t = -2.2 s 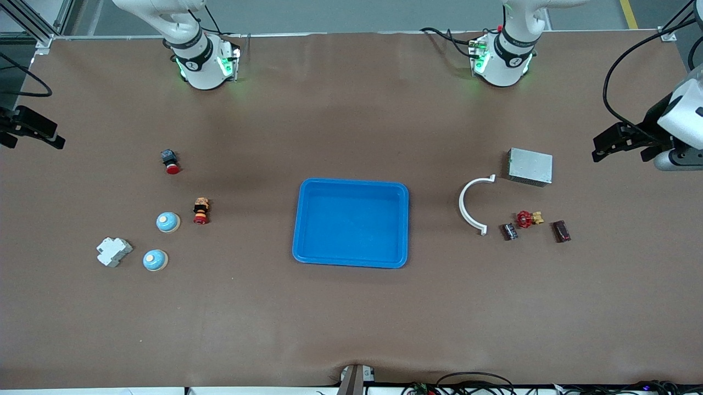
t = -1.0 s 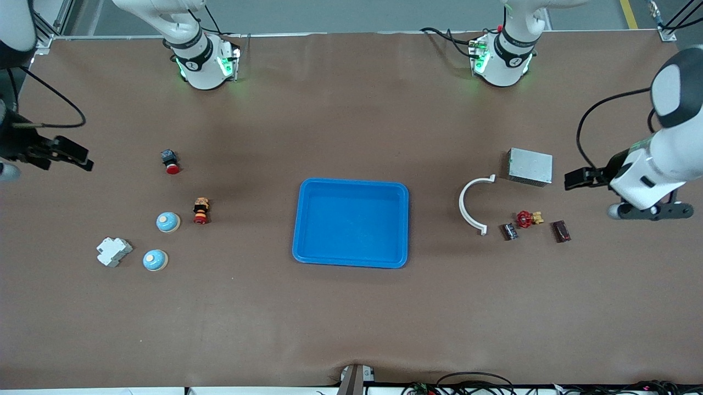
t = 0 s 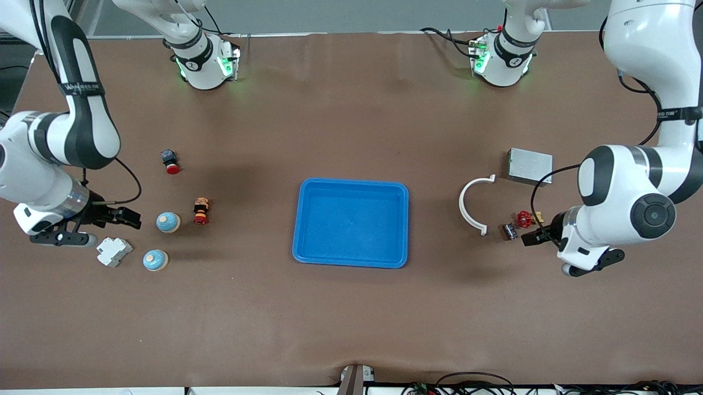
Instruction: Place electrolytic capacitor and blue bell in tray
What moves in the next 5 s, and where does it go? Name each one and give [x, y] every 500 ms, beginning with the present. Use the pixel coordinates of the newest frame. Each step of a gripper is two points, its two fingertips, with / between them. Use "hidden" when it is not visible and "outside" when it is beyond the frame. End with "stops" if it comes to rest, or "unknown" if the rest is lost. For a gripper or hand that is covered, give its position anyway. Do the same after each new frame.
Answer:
blue bell: [155, 260] [155, 260] [155, 260] [155, 260] [155, 260] [155, 260] [155, 260] [155, 260] [158, 259] [170, 253] [212, 238]
robot's left gripper: [526, 237]/[557, 225] [508, 249]/[533, 231] [498, 246]/[523, 230] [497, 244]/[522, 228] [496, 242]/[521, 227] [494, 241]/[519, 226] [494, 241]/[518, 226] [500, 237]/[509, 232] [501, 240]/[510, 234] [508, 243]/[517, 236] [473, 229]/[482, 221]
robot's right gripper: [105, 224]/[137, 226] [116, 240]/[148, 240] [120, 249]/[152, 247] [132, 253]/[161, 252] [138, 259]/[167, 257] [140, 260]/[168, 257] [135, 259]/[163, 256] [137, 259]/[164, 257] [146, 260]/[165, 258] [147, 255]/[166, 254] [172, 238]/[193, 240]

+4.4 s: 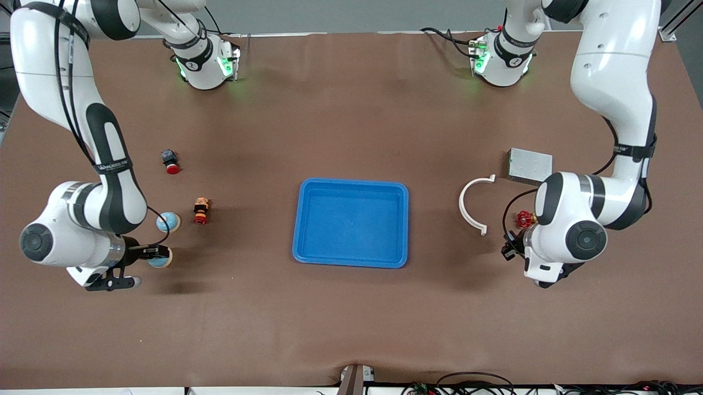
blue bell: [159, 257] [201, 241] [243, 226] [283, 212] [301, 209] [314, 209] [320, 209] stops
black electrolytic capacitor: [512, 238] hidden hidden hidden hidden hidden hidden hidden hidden [392, 200] [392, 200]
robot's left gripper: [509, 244]/[518, 238] [486, 233]/[495, 225] [434, 215]/[442, 207] [406, 215]/[413, 206] [394, 214]/[400, 206] [388, 209]/[394, 201] [388, 208]/[395, 201] [388, 208]/[395, 200] [380, 215]/[398, 194] [393, 210]/[416, 189] [441, 204]/[471, 187]
robot's right gripper: [148, 256]/[166, 254] [163, 244]/[184, 245] [223, 215]/[244, 221] [273, 206]/[292, 213] [293, 201]/[310, 209] [307, 201]/[324, 209] [313, 203]/[328, 212] [316, 202]/[331, 210] [318, 201]/[333, 210] stops

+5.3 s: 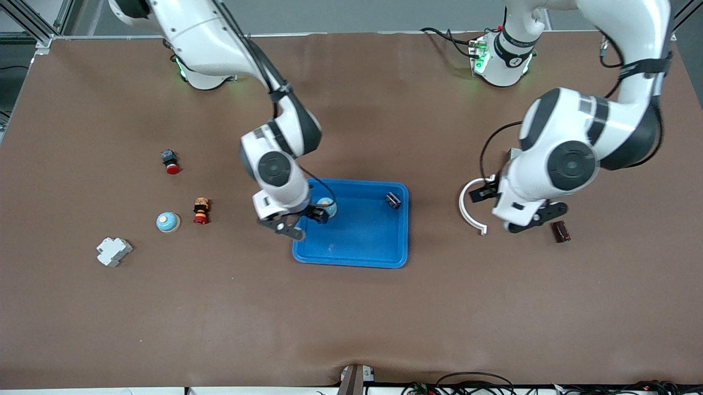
blue bell: [168, 222] hidden hidden [168, 222] [168, 222] [168, 222] [168, 222] [167, 222] [166, 223] [174, 223] [192, 223]
robot's left gripper: [477, 194]/[510, 180] [531, 200]/[565, 192] [555, 209]/[588, 204] [564, 220]/[595, 215] [560, 235]/[589, 227] [552, 238]/[580, 231] [548, 237]/[575, 230] [550, 236]/[566, 232] [554, 236]/[564, 233] [559, 238]/[569, 235] [563, 238]/[573, 234]
robot's right gripper: [294, 208]/[320, 219] [219, 229]/[250, 232] [178, 236]/[209, 233] [160, 238]/[189, 230] [143, 237]/[171, 227] [145, 230]/[173, 221] [145, 228]/[173, 219] [146, 227]/[174, 218] [152, 226]/[173, 219] [158, 225]/[176, 220] [180, 221]/[200, 219]

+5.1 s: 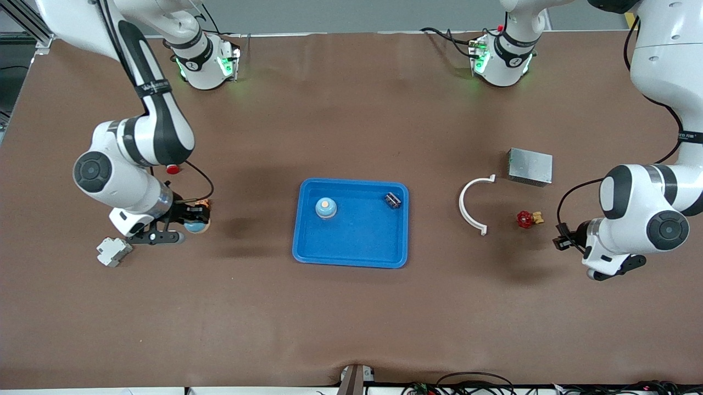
blue bell: [197, 223] [239, 226] [272, 231] [296, 237] [311, 240] [317, 241] [320, 239] stops
dark brown electrolytic capacitor: [565, 233] [532, 234] [492, 234] [446, 233] [415, 233] [397, 234] [387, 233] stops
robot's left gripper: [561, 238]/[571, 234] [533, 240]/[543, 233] [492, 238]/[501, 230] [444, 237]/[452, 228] [415, 239]/[423, 231] [397, 239]/[405, 231] [387, 238]/[394, 231] [387, 239]/[394, 231] [387, 241]/[394, 233] [388, 241]/[395, 234] [382, 249]/[401, 229]
robot's right gripper: [185, 221]/[205, 220] [230, 221]/[251, 224] [268, 228]/[288, 234] [286, 232]/[304, 240] [303, 233]/[320, 242] [307, 235]/[324, 244] [312, 232]/[328, 242] [313, 231]/[330, 241] [311, 228]/[334, 242] [311, 228]/[335, 242] [304, 228]/[330, 242]

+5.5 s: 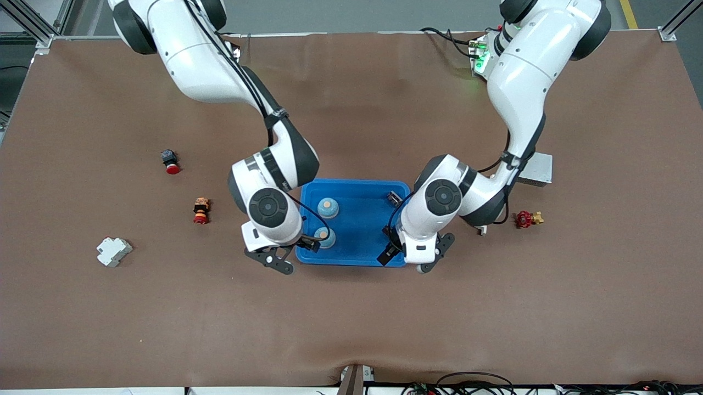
robot's left gripper: [385, 258]/[404, 236] [399, 250]/[419, 227] [442, 232]/[466, 209] [511, 208]/[542, 189] [579, 182]/[615, 171] [605, 181]/[643, 171] [631, 194]/[672, 183] [611, 198]/[656, 189] [614, 192]/[660, 184] [610, 157]/[656, 152] [607, 159]/[652, 155]
robot's right gripper: [280, 233]/[308, 246] [220, 241]/[256, 247] [142, 245]/[183, 243] [61, 236]/[107, 234] [35, 204]/[79, 204] [31, 178]/[74, 178] [31, 167]/[74, 168] [30, 152]/[73, 153] [29, 146]/[72, 149] [28, 144]/[71, 146] [25, 140]/[67, 144]

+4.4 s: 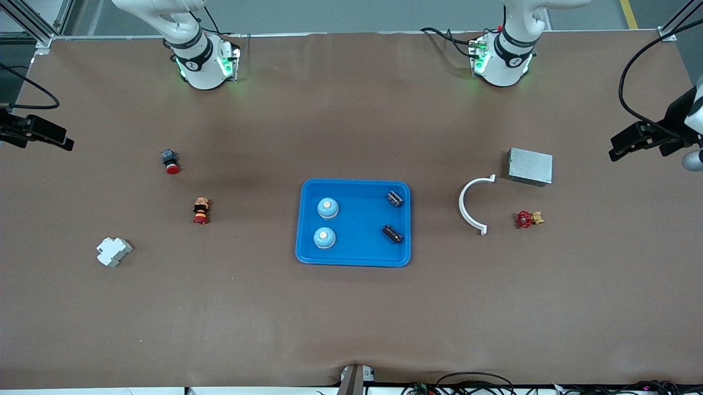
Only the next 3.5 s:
robot's left gripper: [611, 159]/[657, 154] [607, 159]/[653, 155] [599, 172]/[644, 171] [598, 177]/[642, 174] [594, 176]/[637, 174] [598, 177]/[641, 174] [597, 177]/[640, 175] [592, 178]/[635, 176]
robot's right gripper: [28, 144]/[71, 146] [25, 141]/[67, 144] [21, 139]/[64, 143] [18, 139]/[61, 142] [19, 139]/[62, 142] [6, 134]/[49, 138] stops

